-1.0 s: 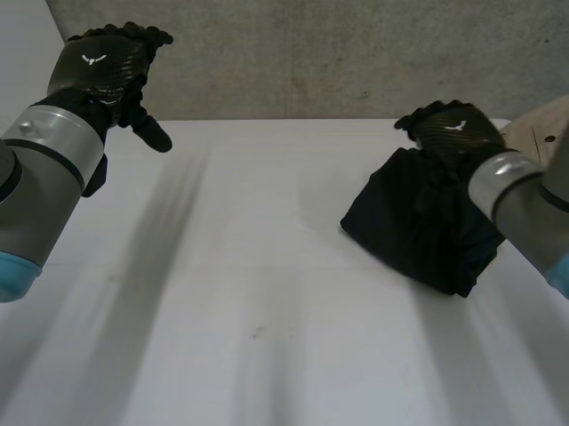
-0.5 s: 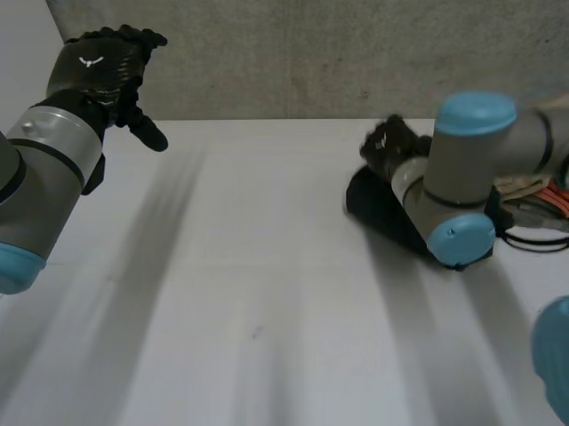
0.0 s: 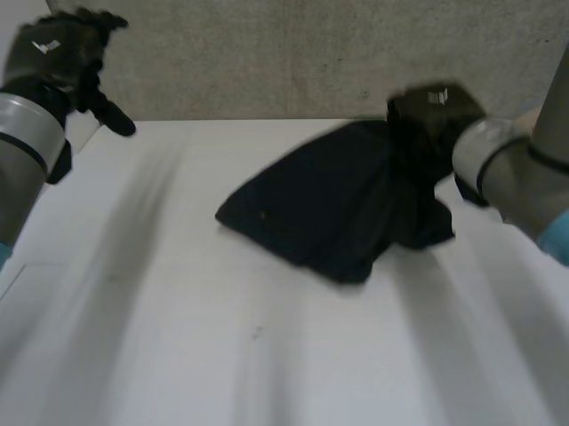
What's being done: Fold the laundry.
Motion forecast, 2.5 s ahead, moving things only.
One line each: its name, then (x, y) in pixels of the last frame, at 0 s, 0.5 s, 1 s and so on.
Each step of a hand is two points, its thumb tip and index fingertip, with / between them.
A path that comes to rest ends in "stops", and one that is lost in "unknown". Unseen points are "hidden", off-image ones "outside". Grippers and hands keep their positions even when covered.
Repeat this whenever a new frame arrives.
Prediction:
dark navy shorts: (336, 201) (345, 233) (292, 251) (251, 268) (262, 274) (271, 280)
left robot hand: (130, 130)/(124, 23) (254, 224)/(267, 188) (299, 184)/(312, 154) (323, 172)/(336, 145) (265, 270)/(279, 237) (219, 348)/(233, 311)
right robot hand: (403, 153)/(393, 122) (400, 201)/(389, 169) (394, 256)/(383, 219) (390, 297)/(376, 253) (392, 277)/(364, 223) (394, 261)/(355, 199)

